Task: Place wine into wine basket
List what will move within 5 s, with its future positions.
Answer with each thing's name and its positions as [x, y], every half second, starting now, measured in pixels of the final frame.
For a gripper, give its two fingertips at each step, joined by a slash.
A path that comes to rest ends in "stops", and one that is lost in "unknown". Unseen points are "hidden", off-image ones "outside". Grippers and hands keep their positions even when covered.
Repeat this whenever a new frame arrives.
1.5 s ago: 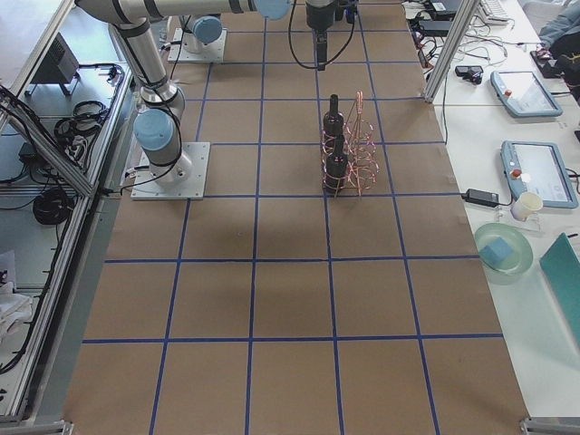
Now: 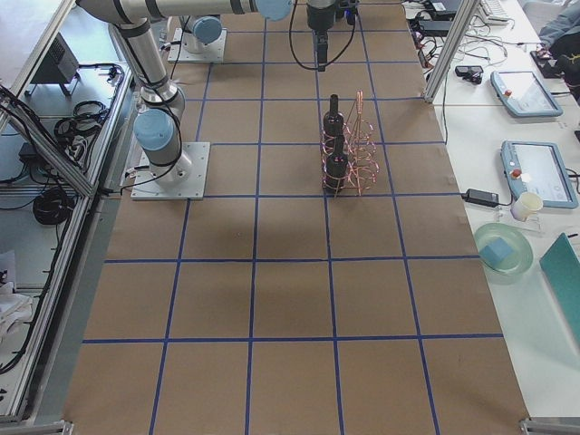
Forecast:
dark wine bottle: hidden hidden hidden [326, 34] [318, 39] [308, 46] [301, 51] [298, 53] stops
robot's left gripper: outside outside outside [330, 3]/[332, 6] [314, 18]/[315, 22] [305, 27]/[306, 31] [303, 30]/[304, 34] [302, 32]/[302, 36] [301, 29]/[302, 37] [305, 16]/[307, 27] outside

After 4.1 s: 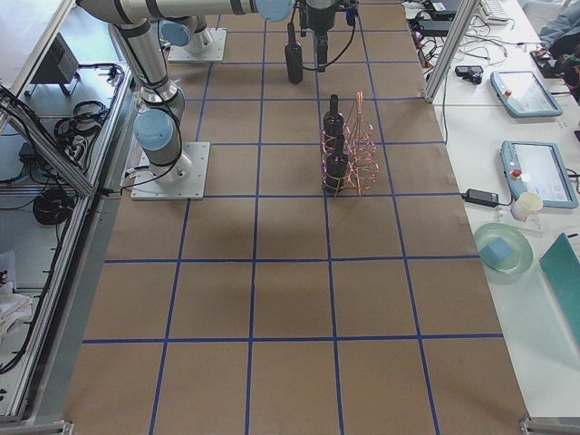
robot's left gripper: [301, 28]/[302, 37] [307, 12]/[309, 23] outside outside outside outside stops
robot's right gripper: [320, 53]/[321, 72] [321, 52]/[322, 71] [321, 52]/[324, 70] [324, 51]/[325, 71] [329, 30]/[326, 47] [324, 18]/[317, 34] [317, 17]/[308, 32] [309, 22]/[300, 36] [302, 27]/[294, 38] [301, 28]/[294, 38] [299, 33]/[295, 38]

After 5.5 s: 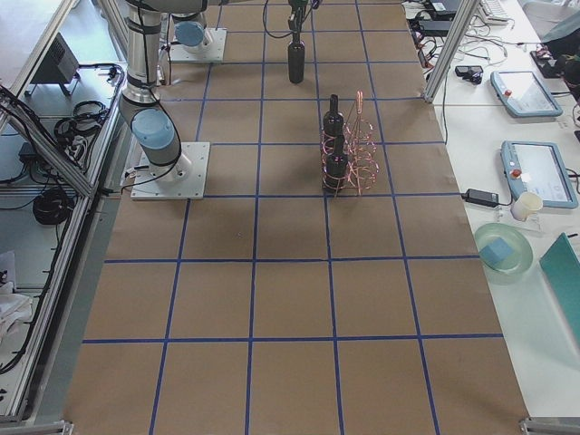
dark wine bottle: [296, 56] [293, 68] [291, 81] [289, 102] [298, 122] [321, 120] [335, 122] [338, 127] [340, 132] [340, 137] [339, 142]
robot's right gripper: [299, 33]/[296, 37] [302, 30]/[299, 35] [295, 45]/[294, 51] [292, 73]/[293, 79] [298, 91]/[300, 98] [322, 87]/[324, 93] [339, 90]/[342, 97] [342, 95]/[345, 102] [341, 100]/[344, 107] [340, 111]/[343, 118] [341, 115]/[344, 123]

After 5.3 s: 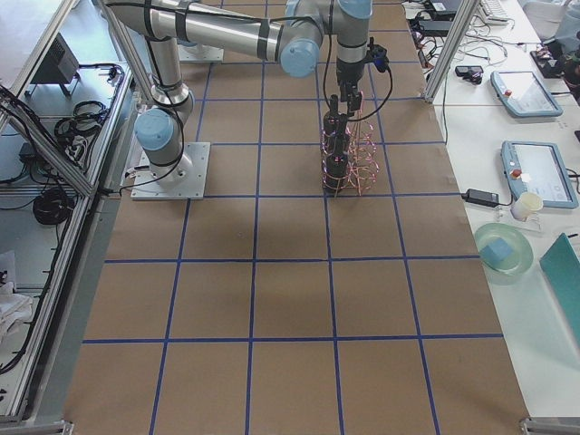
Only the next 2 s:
robot's right gripper: [344, 100]/[350, 114] [321, 57]/[328, 75] [307, 45]/[313, 63] [307, 33]/[307, 51] [304, 37]/[302, 55]

